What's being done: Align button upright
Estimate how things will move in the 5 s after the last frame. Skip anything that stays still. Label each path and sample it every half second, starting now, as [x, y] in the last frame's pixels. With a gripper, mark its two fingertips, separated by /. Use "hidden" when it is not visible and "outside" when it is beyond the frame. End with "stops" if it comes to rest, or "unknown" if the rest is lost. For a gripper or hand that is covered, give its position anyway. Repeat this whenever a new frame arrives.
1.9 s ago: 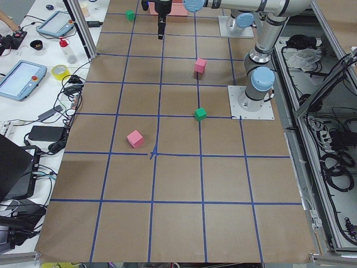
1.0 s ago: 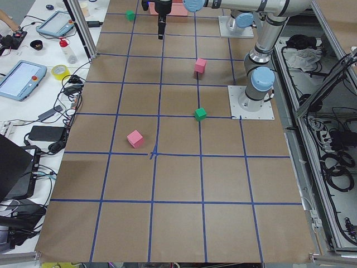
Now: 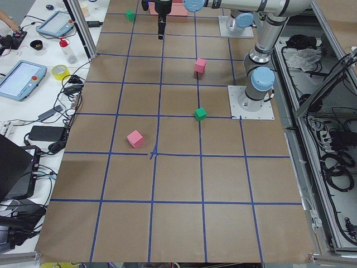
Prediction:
robot's right gripper: outside outside outside outside outside [176, 3]/outside [178, 6]/[174, 1] [179, 7]/[175, 2] [179, 7]/[176, 3] [178, 5]/[178, 4] outside

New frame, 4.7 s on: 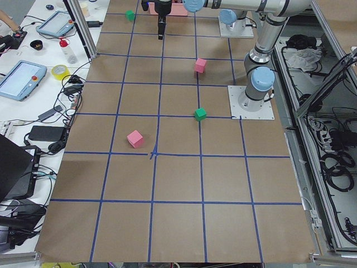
robot's right gripper: [177, 4]/[177, 4] outside outside outside [178, 2]/outside [180, 6]/[178, 1] [182, 8]/[180, 3] stops

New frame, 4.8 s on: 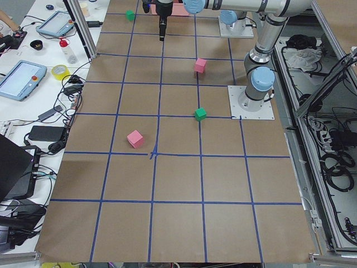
robot's right gripper: [183, 7]/[181, 1] [182, 8]/[179, 2] [181, 9]/[177, 4] [181, 9]/[177, 3] [178, 8]/[175, 2] [175, 8]/[172, 1] [174, 7]/[172, 1] [177, 6]/outside [180, 6]/outside [183, 7]/[180, 1] [184, 7]/[181, 1]

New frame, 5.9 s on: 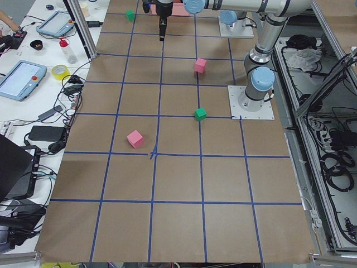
robot's right gripper: [185, 7]/[182, 1] [185, 7]/[182, 1] [184, 6]/outside [183, 5]/outside [184, 5]/outside [185, 4]/outside [184, 2]/outside outside outside outside [185, 0]/outside

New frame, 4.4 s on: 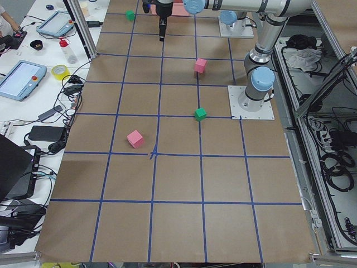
robot's right gripper: outside [185, 0]/outside [186, 1]/outside [187, 1]/outside [188, 0]/outside outside outside outside outside [140, 1]/outside [137, 17]/[134, 13]

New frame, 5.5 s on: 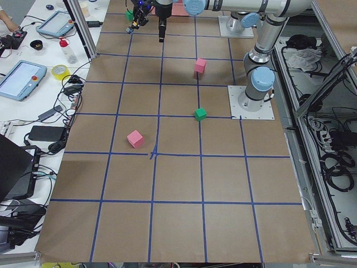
black push button with yellow cap: [131, 28] [134, 35] [136, 42] [139, 48] [140, 50] [141, 53] [142, 55] [143, 55] [144, 57] stops
robot's right gripper: [137, 30]/[134, 26] [139, 38]/[136, 34] [143, 44]/[141, 40] [145, 50]/[143, 46] [146, 55]/[144, 51] [147, 56]/[145, 52] [147, 56]/[146, 52] [147, 57]/[146, 53] [149, 58]/[147, 51] [151, 50]/[150, 42] [151, 34]/[150, 25]

